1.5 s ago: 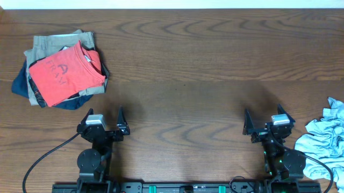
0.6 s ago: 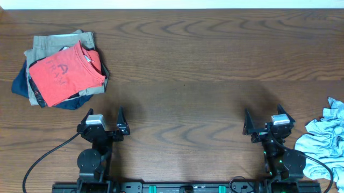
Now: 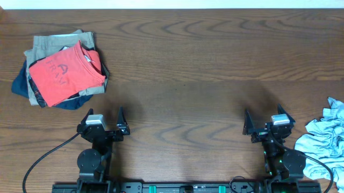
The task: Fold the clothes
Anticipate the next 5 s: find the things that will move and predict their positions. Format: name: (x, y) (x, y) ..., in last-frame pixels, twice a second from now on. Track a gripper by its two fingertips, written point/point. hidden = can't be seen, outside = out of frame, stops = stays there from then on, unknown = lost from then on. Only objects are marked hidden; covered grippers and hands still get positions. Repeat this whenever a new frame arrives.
light blue t-shirt: (328, 145) (328, 145) (328, 145) (328, 145) (328, 145) (328, 145) (328, 145) (328, 145) (328, 145) (328, 145) (290, 117)
robot's left gripper: (93, 110)/(121, 109) (93, 110)/(121, 109) (93, 110)/(121, 109) (93, 110)/(121, 109) (94, 111)/(122, 109) (95, 116)/(123, 114) (96, 116)/(124, 112) (96, 116)/(125, 112) (97, 116)/(125, 113) (97, 116)/(125, 113) (96, 113)/(125, 110)
robot's right gripper: (247, 110)/(277, 105) (247, 110)/(277, 105) (247, 110)/(277, 105) (247, 110)/(277, 105) (247, 109)/(276, 106) (251, 111)/(279, 111) (258, 105)/(281, 108) (284, 134)/(304, 151) (294, 145)/(305, 157) (299, 150)/(299, 150) (232, 112)/(232, 112)

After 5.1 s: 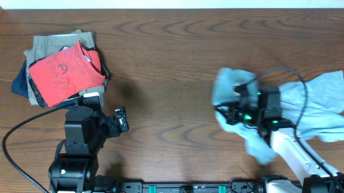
light blue t-shirt: (281, 110) (269, 108) (258, 107) (254, 106) (254, 106) (254, 106) (254, 106) (254, 106) (250, 103) (189, 79) (189, 79)
robot's left gripper: (96, 112)/(125, 109) (96, 109)/(124, 105) (114, 97)/(138, 93) (153, 97)/(173, 94) (187, 105)/(197, 107) (180, 91)/(181, 91) (148, 71)/(160, 68) (183, 90)/(196, 91) (187, 87)/(187, 87) (131, 70)/(153, 63) (131, 98)/(145, 93)
robot's right gripper: (216, 107)/(216, 107) (204, 109)/(221, 106) (232, 118)/(255, 122) (235, 124)/(259, 129) (237, 131)/(259, 135) (241, 132)/(262, 137) (243, 130)/(266, 136) stops

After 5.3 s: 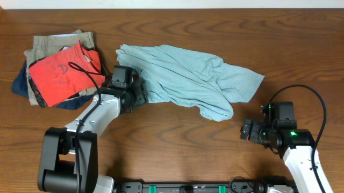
light blue t-shirt: (189, 79) (189, 79) (182, 83) (179, 86) (177, 87) (180, 88) (182, 89) (184, 90) (185, 93) (193, 97) (195, 98)
robot's left gripper: (131, 101)/(146, 95) (147, 97)/(149, 97) (135, 108)/(136, 108) (127, 109)/(128, 109) (124, 102)/(124, 102) (122, 101)/(123, 101) (118, 100)/(119, 100) stops
robot's right gripper: (242, 129)/(267, 136) (237, 125)/(260, 131) (227, 129)/(246, 132) (208, 123)/(225, 120) (226, 108)/(226, 108) (240, 90)/(255, 88) (236, 107)/(251, 105) (224, 99)/(236, 101) (229, 109)/(229, 109) (254, 90)/(270, 91) (252, 113)/(269, 115)

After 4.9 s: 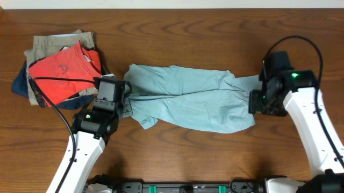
light blue t-shirt: (195, 98) (196, 98) (198, 100) (196, 95) (196, 95) (196, 95) (196, 95) (196, 95) (197, 93) (198, 91) (199, 84)
robot's left gripper: (117, 102)/(118, 102) (117, 102)/(118, 102) (117, 103)/(118, 103) (117, 103)/(117, 103) (117, 103)/(117, 103) (117, 104)/(117, 104) (117, 104)/(117, 104) (117, 104)/(117, 104) (117, 104)/(117, 104) (117, 104)/(117, 104) (101, 67)/(102, 67)
robot's right gripper: (251, 107)/(269, 109) (237, 117)/(252, 120) (253, 130)/(253, 130) (274, 97)/(288, 100) (260, 120)/(275, 125) (261, 118)/(274, 124) (268, 118)/(268, 118) (262, 106)/(273, 112) (262, 115)/(272, 120) (271, 113)/(271, 113) (316, 82)/(316, 82)

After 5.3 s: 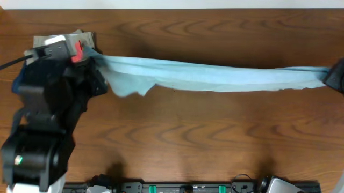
light blue t-shirt: (200, 75) (203, 96) (205, 104) (207, 111) (207, 117) (206, 119) (200, 111) stops
robot's left gripper: (91, 59)/(92, 59) (92, 69)/(93, 69) (119, 73)/(120, 72) (127, 82)/(127, 82) (118, 110)/(119, 109) (127, 91)/(127, 91) (123, 68)/(147, 65) (125, 75)/(145, 72) (135, 87)/(138, 86) (153, 101)/(154, 101) (144, 90)/(160, 89)
robot's right gripper: (337, 74)/(337, 74) (336, 84)/(336, 84) (303, 98)/(303, 98) (293, 102)/(293, 102) (297, 112)/(298, 112) (294, 111)/(296, 112) (284, 83)/(299, 92) (279, 94)/(294, 103) stops

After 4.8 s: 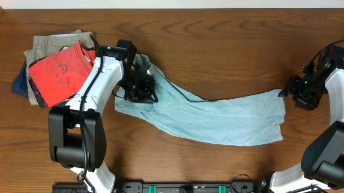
robot's left gripper: (155, 102)/(159, 101) (141, 81)/(157, 81) (144, 86)/(156, 85) (148, 89)/(149, 89) (142, 86)/(142, 86) (139, 90)/(140, 90) (139, 90)/(140, 90) (139, 90)/(140, 90) (139, 90)/(140, 90) (139, 90)/(139, 90) (130, 84)/(131, 84)
robot's right gripper: (280, 95)/(294, 104) (280, 95)/(295, 104) (280, 95)/(295, 104) (283, 101)/(298, 110) (279, 117)/(295, 126) (272, 115)/(283, 123) (266, 117)/(275, 123) (269, 116)/(272, 118) (270, 116)/(270, 116) (292, 95)/(292, 95) (302, 111)/(307, 113)

